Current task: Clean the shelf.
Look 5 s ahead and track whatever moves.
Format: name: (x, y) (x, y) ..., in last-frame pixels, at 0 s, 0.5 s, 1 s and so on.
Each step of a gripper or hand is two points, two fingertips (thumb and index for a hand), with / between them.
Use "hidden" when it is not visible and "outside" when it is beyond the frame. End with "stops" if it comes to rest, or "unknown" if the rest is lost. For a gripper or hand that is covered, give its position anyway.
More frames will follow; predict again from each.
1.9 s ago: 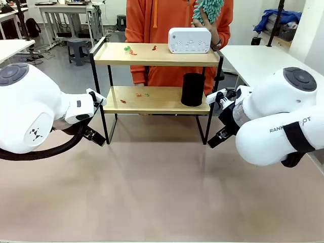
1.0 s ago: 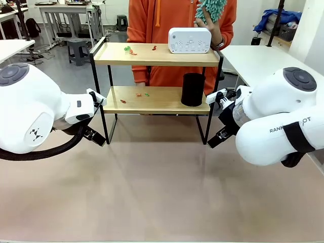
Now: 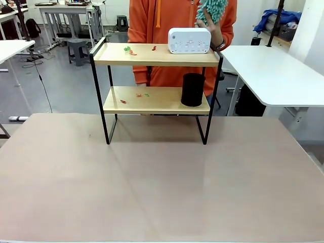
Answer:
turquoise microfiber duster: (214, 0) (239, 15) (257, 55) (259, 66) (258, 66) (261, 61) (263, 58) (264, 58) (265, 59) (265, 58) (274, 63)
hand on the right: (219, 14)/(205, 9) (231, 32)/(214, 33) (236, 60)/(220, 65) (236, 67)/(221, 72) (236, 67)/(221, 72) (236, 63)/(217, 69) (236, 62)/(215, 68) (236, 62)/(214, 68) (236, 62)/(214, 68) (235, 62)/(214, 68) (236, 80)/(226, 92)
robot's right gripper: outside outside outside outside (315, 79)/outside (284, 77)/(284, 48) (278, 77)/(273, 48) (274, 72)/(270, 52) (272, 67)/(270, 56) (270, 64)/(270, 60) (280, 64)/(279, 61)

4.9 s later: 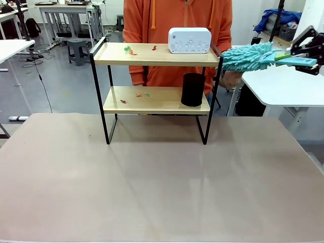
turquoise microfiber duster: (267, 59) (301, 81) (311, 97) (316, 106) (316, 106) (317, 103) (319, 96) (312, 39) (309, 12) (271, 17) (228, 26)
white power strip: (189, 41) (189, 41) (189, 41) (189, 41) (187, 19) (182, 7) (175, 2) (175, 0) (185, 0) hidden hidden
hand on the left: (146, 109)/(142, 115) (136, 109)/(132, 114) outside outside outside outside outside outside outside (152, 109)/(149, 115) (153, 109)/(149, 115)
hand on the right: (240, 74)/(228, 86) (222, 105)/(215, 114) (229, 97)/(225, 107) (226, 25)/(239, 31) (199, 10)/(207, 11) (181, 5)/(186, 3) (169, 8)/(171, 5) (168, 6)/(170, 3) (177, 3)/(179, 1) outside outside
robot's right gripper: (275, 64)/(274, 61) outside outside outside outside outside outside outside outside (296, 32)/(294, 31) (234, 34)/(231, 34)

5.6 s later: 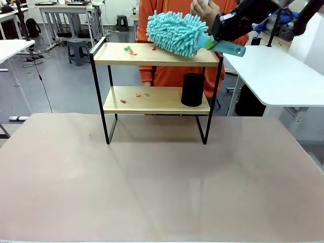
turquoise microfiber duster: (195, 38) (180, 40) (182, 49) (213, 47) (245, 46) (306, 85) (308, 114) (308, 131) stops
white power strip: (202, 0) (200, 0) (198, 0) (200, 0) (201, 0) (204, 0) (194, 23) (188, 39) stops
black mesh pen holder: (193, 90) (193, 90) (193, 90) (193, 90) (193, 90) (193, 90) (193, 90) (193, 90) (193, 90) (193, 90) (181, 61)
larger green paper scrap: (127, 49) (127, 49) hidden hidden hidden (130, 156) stops
salmon paper scrap: (132, 52) (132, 52) hidden hidden hidden (135, 152) stops
red paper scrap: (154, 48) (140, 50) hidden hidden hidden (153, 154) stops
hand on the left: (153, 108)/(150, 115) (153, 108)/(150, 114) (153, 108)/(150, 114) (153, 108)/(150, 114) (153, 108)/(150, 114) (154, 108)/(150, 114) (154, 108)/(150, 114) (152, 108)/(148, 114) (144, 108)/(141, 114) (139, 108)/(135, 114) outside
hand on the right: (194, 2)/(197, 0) (192, 2)/(194, 0) (190, 2)/(192, 0) (191, 2)/(193, 0) (192, 2)/(194, 0) (194, 2)/(196, 0) (195, 19)/(191, 18) (197, 29)/(189, 27) (191, 61)/(197, 62) (181, 82)/(204, 92) (177, 57)/(185, 65)
robot's right gripper: (209, 48)/(206, 48) (197, 50)/(195, 49) (208, 55)/(207, 55) (253, 62)/(255, 62) (270, 54)/(272, 53) outside outside outside stops

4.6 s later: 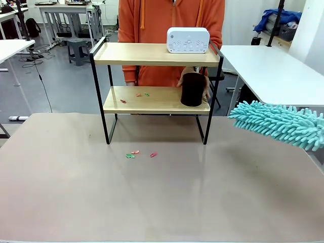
turquoise microfiber duster: (307, 131) (307, 130) (289, 121) (258, 117) (240, 103) (210, 99) (185, 95) (171, 100) (164, 118) (186, 126) (211, 115)
black mesh pen holder: (193, 90) (178, 54) (166, 18) (162, 8) (168, 4) (185, 1) (192, 2) (194, 2) (193, 4) stops
red paper scrap: (123, 101) (123, 101) (123, 101) (123, 101) (123, 101) (123, 101) (123, 101) (123, 101) hidden (98, 149) (98, 149)
salmon paper scrap: (139, 95) (139, 95) (139, 95) (139, 95) (139, 95) (139, 95) (139, 95) (132, 97) hidden (113, 165) (113, 165)
small green paper scrap: (147, 95) (147, 95) (147, 95) (147, 95) (147, 95) (147, 95) (147, 95) hidden hidden (123, 162) (123, 162)
hand on the left: (138, 108)/(134, 114) outside outside outside outside (147, 109)/(143, 114) (149, 109)/(146, 114) (151, 108)/(147, 115) stops
hand on the right: (178, 86)/(205, 98) (177, 50)/(180, 57) (173, 10)/(164, 14) (169, 0)/(159, 2) (175, 0)/(165, 0) (190, 0)/(179, 0) (197, 0)/(186, 0) (199, 0)/(188, 1) (198, 0)/(188, 2) (200, 0)/(190, 1) (200, 0)/(191, 1)
robot's right gripper: outside outside outside (280, 132)/(279, 131) (256, 114)/(255, 113) (221, 110)/(219, 109) (196, 107)/(193, 106) (184, 112)/(182, 111) (188, 128)/(187, 127) (215, 133)/(215, 133) (254, 127)/(256, 126)

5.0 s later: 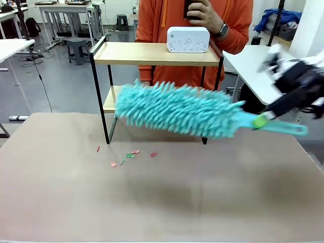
turquoise microfiber duster: (211, 115) (266, 114) (321, 112) (322, 109) (322, 109) (322, 109) (322, 63) (294, 53) (286, 65) (247, 99) (217, 126)
black mesh pen holder: (194, 5) (193, 6) (192, 7) (185, 23) (179, 66) (182, 78) (182, 85) stops
hand on the right: (200, 0)/(191, 1) (200, 0)/(190, 1) (199, 0)/(190, 1) (193, 16)/(182, 17) (186, 60)/(178, 70) (178, 66)/(189, 76) (172, 79)/(193, 86) (188, 72)/(196, 77) (208, 95)/(206, 102) (209, 99)/(206, 106) (210, 103)/(206, 110)
robot's left gripper: outside outside outside outside outside outside outside (10, 68)/(34, 82) (15, 63)/(40, 79) (64, 79)/(84, 91) (122, 121)/(129, 121)
robot's right gripper: (254, 127)/(256, 126) outside outside outside outside outside outside outside outside (279, 115)/(282, 114) (266, 128)/(269, 127)

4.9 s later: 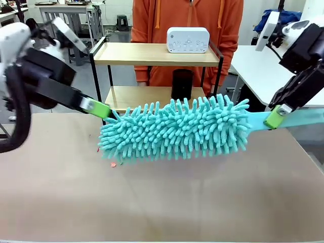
turquoise microfiber duster: (217, 126) (220, 126) (223, 129) (223, 129) (222, 129) (220, 127) (205, 123) (173, 107) (99, 43) (71, 59) (43, 76)
hand on the left: (149, 108)/(145, 114) (150, 108)/(146, 114) (151, 108)/(147, 114) (151, 108)/(148, 114) (151, 108)/(148, 114) (151, 108)/(148, 114) (152, 107)/(148, 113) (154, 106)/(150, 113) (151, 107)/(147, 113) (141, 102)/(137, 109) (131, 98)/(127, 104)
robot's left gripper: (110, 115)/(120, 117) (152, 134)/(154, 131) (155, 141)/(157, 137) (158, 141)/(160, 138) (161, 140)/(161, 139) (160, 138)/(160, 137) (148, 134)/(149, 133) (111, 125)/(114, 125) (45, 68)/(51, 71) outside (32, 85)/(33, 90)
robot's right gripper: (266, 127)/(268, 126) (270, 127)/(273, 126) (273, 128)/(275, 126) (273, 128)/(276, 126) (273, 128)/(276, 126) (271, 125)/(281, 120) (273, 95)/(283, 80) (281, 133)/(277, 108) (278, 141)/(273, 115) stops

